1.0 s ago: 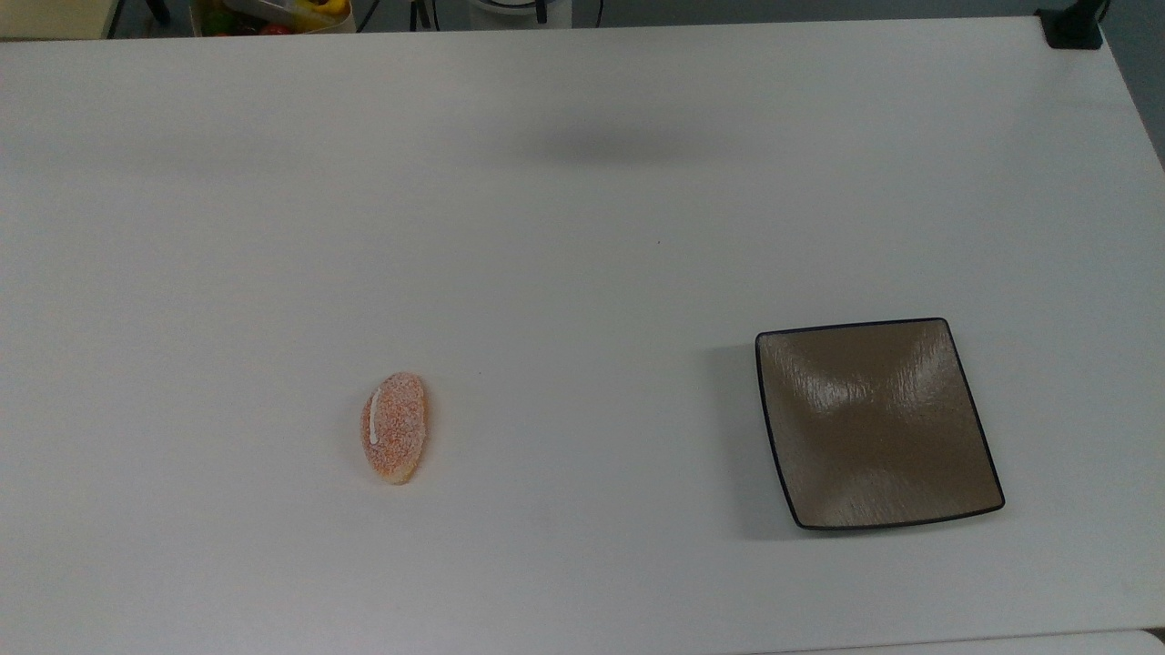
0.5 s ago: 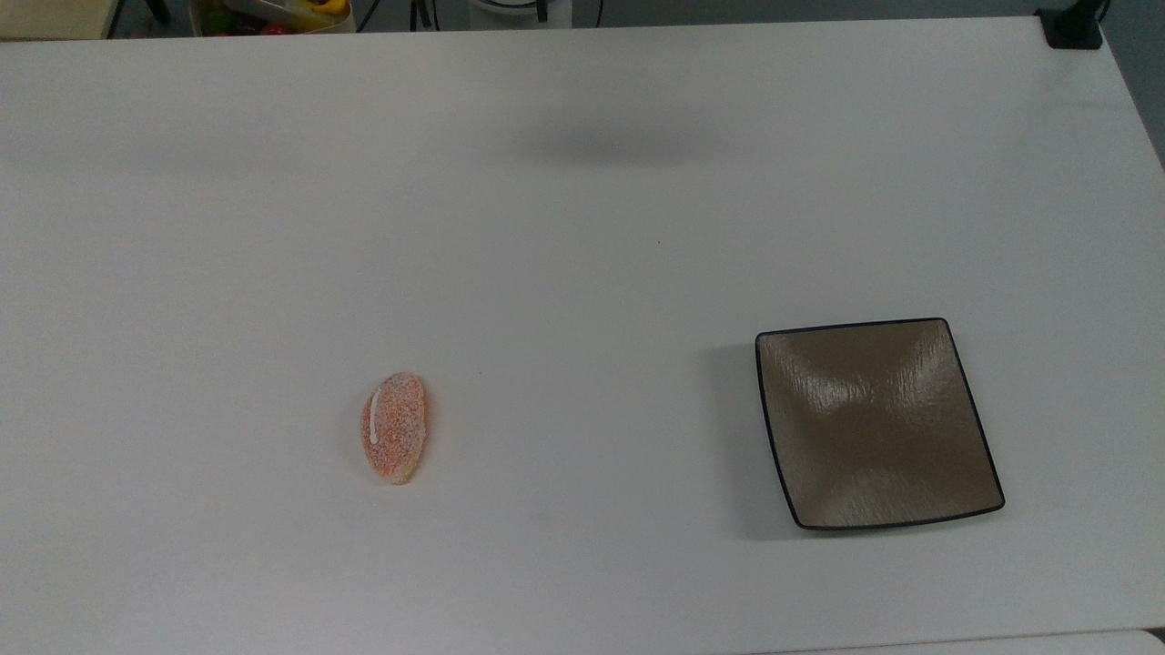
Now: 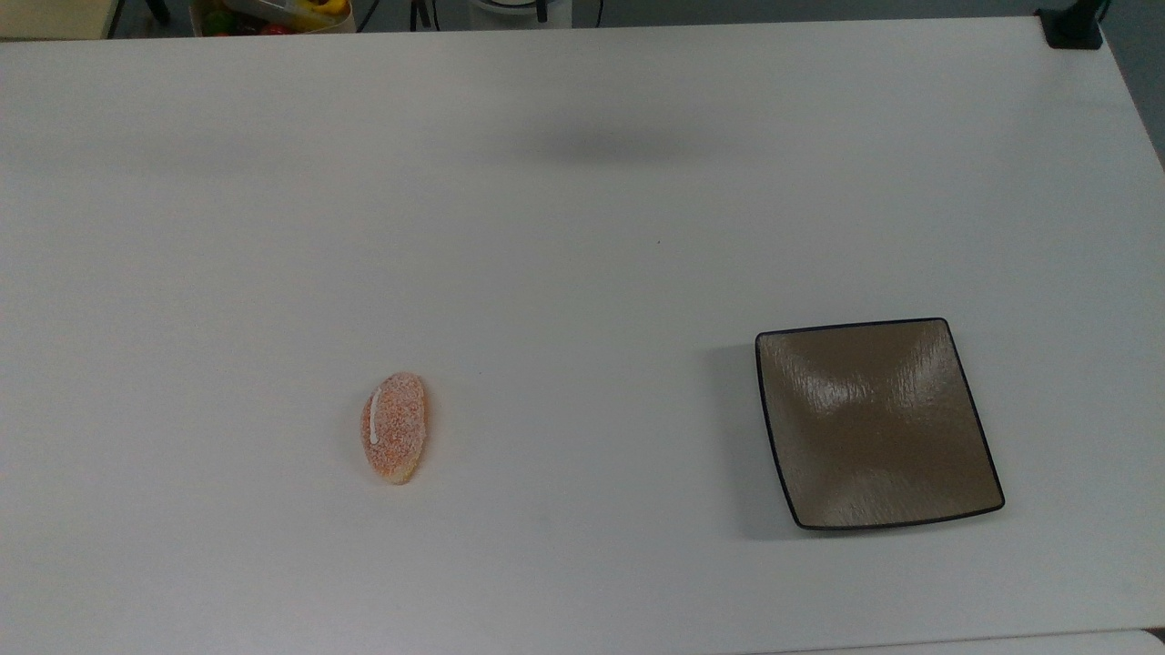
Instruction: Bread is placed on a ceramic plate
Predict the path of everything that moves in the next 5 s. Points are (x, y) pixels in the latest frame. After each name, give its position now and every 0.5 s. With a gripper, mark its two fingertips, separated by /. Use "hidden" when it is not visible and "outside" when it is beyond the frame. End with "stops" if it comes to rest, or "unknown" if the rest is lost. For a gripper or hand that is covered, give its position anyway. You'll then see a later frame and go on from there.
oval sugared bread roll: (395, 428) (395, 428) (395, 428) (395, 428) (395, 428) (395, 428) (395, 428) (393, 428) (388, 430) (374, 417) (430, 353)
gripper: (434, 24)/(538, 20) (435, 29)/(538, 25) (422, 84)/(526, 82) (357, 213)/(463, 218) (351, 334)/(449, 342) (342, 382)/(432, 391) (344, 411)/(429, 419) (351, 422)/(431, 430) (369, 431)/(406, 434) (365, 431)/(384, 433) (404, 340)/(426, 341)

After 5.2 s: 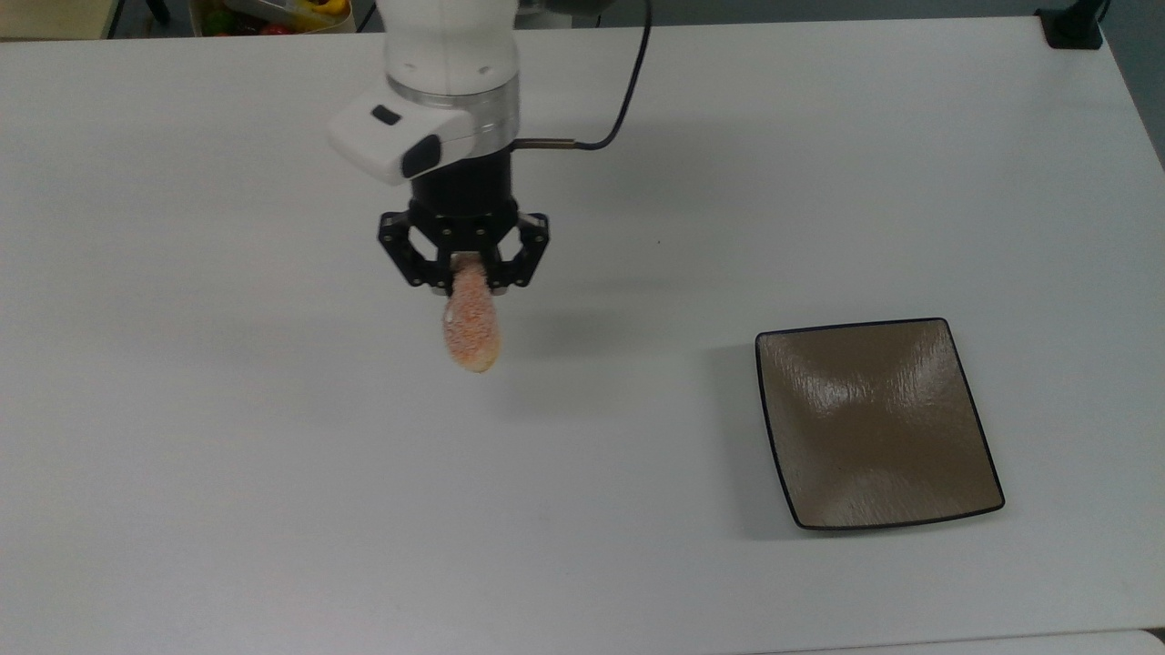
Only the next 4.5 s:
oval sugared bread roll: (471, 315) (638, 306) (807, 347) (875, 397) (868, 421) (854, 426) stops
gripper: (459, 314)/(482, 314) (609, 309)/(631, 307) (782, 354)/(803, 349) (850, 415)/(869, 411) (838, 433)/(878, 424) (825, 416)/(908, 397) (721, 286)/(827, 285) (572, 46)/(681, 61) outside (472, 29)/(573, 21)

